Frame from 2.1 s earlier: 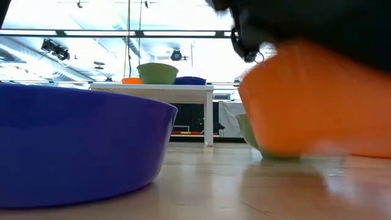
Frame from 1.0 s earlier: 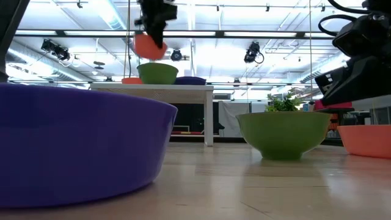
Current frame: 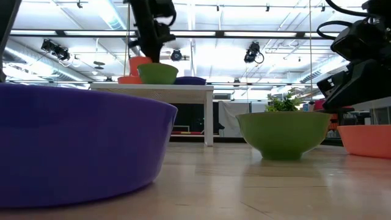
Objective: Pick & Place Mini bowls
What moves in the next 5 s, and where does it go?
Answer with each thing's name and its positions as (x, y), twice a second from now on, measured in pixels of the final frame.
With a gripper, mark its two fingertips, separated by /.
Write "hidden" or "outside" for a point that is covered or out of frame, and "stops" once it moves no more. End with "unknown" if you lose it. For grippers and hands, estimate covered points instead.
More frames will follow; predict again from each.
orange bowl: (144, 68) (136, 64) (132, 64) (133, 70) (135, 76) (135, 78) (135, 79) stops
robot's left gripper: (157, 67)/(157, 67) (153, 65)/(153, 65) (149, 63)/(149, 63) (149, 68)/(149, 67) (152, 74)/(153, 74) (151, 74)/(154, 74) (154, 68)/(156, 67) (159, 74)/(159, 74) (151, 47)/(151, 47) outside (292, 82)/(294, 82)
robot's right gripper: (329, 106)/(325, 107) (329, 106)/(325, 107) (329, 106)/(325, 107) (328, 103)/(324, 104) (327, 102)/(324, 104) (328, 102)/(324, 104) (328, 103)/(324, 104) (328, 103)/(324, 104) (328, 104)/(324, 105) (326, 100)/(323, 101) (323, 92)/(319, 93)

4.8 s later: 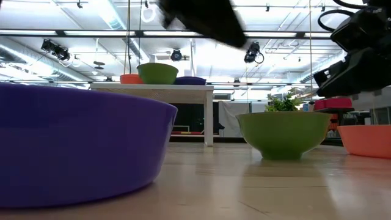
green bowl: (283, 134) (283, 134) (283, 134) (279, 131) (267, 119) (230, 69) (177, 15) (158, 28) (160, 52) (161, 59) (159, 61)
robot's left gripper: (243, 44)/(243, 44) (301, 94)/(312, 89) (287, 121)/(298, 123) (288, 122)/(290, 122) (287, 114)/(288, 114) (245, 43)/(245, 43) (183, 4)/(183, 4) (169, 21)/(169, 21) (168, 51)/(169, 51) (172, 55)/(172, 55) (170, 56)/(170, 56)
robot's right gripper: (323, 92)/(319, 93) (323, 93)/(320, 94) (324, 95)/(321, 96) (325, 96)/(321, 98) (325, 97)/(321, 99) stops

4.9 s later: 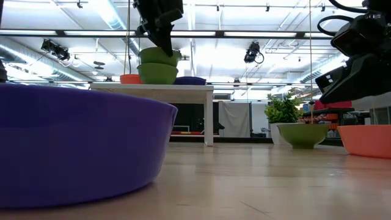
green bowl: (159, 61) (159, 64) (159, 68) stops
robot's left gripper: (170, 56)/(171, 56) (171, 60)/(171, 60) (170, 63)/(171, 63) (169, 63)/(171, 63) (174, 52)/(180, 50) (170, 62)/(170, 62) (150, 43)/(150, 43) (147, 62)/(147, 62) (148, 65)/(149, 65) (162, 31)/(162, 31) (184, 37)/(185, 37)
robot's right gripper: (326, 100)/(322, 101) (326, 100)/(323, 101) (327, 101)/(323, 102) (327, 101)/(323, 102) (327, 101)/(323, 102) (327, 101)/(323, 102) (328, 102)/(324, 103) (328, 103)/(324, 104) (328, 103)/(324, 104) (315, 98)/(313, 99) (318, 77)/(317, 78)

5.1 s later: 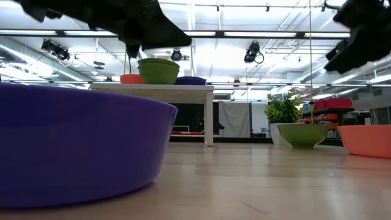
orange bowl: (374, 141) (374, 141) (368, 141) (321, 113) (300, 83) (294, 79) (279, 84) (255, 97) (205, 24) (158, 30) (142, 62)
robot's left gripper: (190, 41)/(190, 41) (220, 68)/(220, 67) (226, 69)/(227, 69) (267, 45)/(273, 40) (269, 58)/(267, 55) (266, 73)/(263, 74) (263, 73)/(262, 73) (251, 84)/(251, 84) (213, 7)/(213, 7) (166, 20)/(166, 20) (149, 60)/(150, 60)
robot's right gripper: (328, 69)/(327, 70) outside/(383, 105) (383, 139)/(370, 141) (349, 116)/(347, 116) (343, 84)/(341, 84) (339, 77)/(337, 76) (328, 71)/(319, 69) outside outside outside outside

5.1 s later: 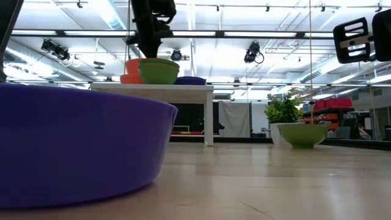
orange bowl: (140, 69) (134, 76) (135, 79) stops
purple bowl: (76, 144) (76, 144) (76, 144) (76, 144) (76, 144) (76, 144) (76, 144) (77, 144) (113, 139) (247, 115) (267, 109)
robot's left gripper: (154, 64)/(154, 64) (148, 73)/(148, 73) (149, 77)/(151, 77) (153, 68)/(158, 67) (155, 45)/(158, 43) (200, 1)/outside outside outside (82, 142)/(69, 141) (267, 92)/(267, 92) (287, 82)/(287, 82)
robot's right gripper: outside outside outside outside outside outside/(382, 36) (376, 34)/(351, 40) (340, 45)/(322, 48) (323, 42)/(309, 45) (358, 46)/(332, 50) (345, 73)/(306, 74)

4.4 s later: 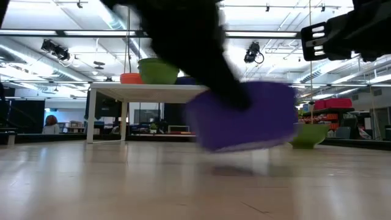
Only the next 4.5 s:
purple bowl: (243, 116) (263, 110) (283, 104) (286, 91) (237, 42) (202, 45) (197, 62) (192, 78) (192, 81) (192, 82)
robot's left gripper: (239, 107)/(239, 107) (286, 83)/(286, 83) (290, 79)/(290, 79) (244, 58)/(243, 53) (222, 89)/(221, 85) (198, 68)/(198, 64) (196, 71)/(196, 67) stops
robot's right gripper: (344, 45)/(324, 49) (357, 62)/(315, 65) (329, 89)/(319, 90) (320, 108)/(319, 108) (233, 33)/(233, 33) (195, 50)/(195, 50) (189, 73)/(189, 73) (190, 75)/(190, 75) (191, 71)/(189, 71) (228, 57)/(227, 61)

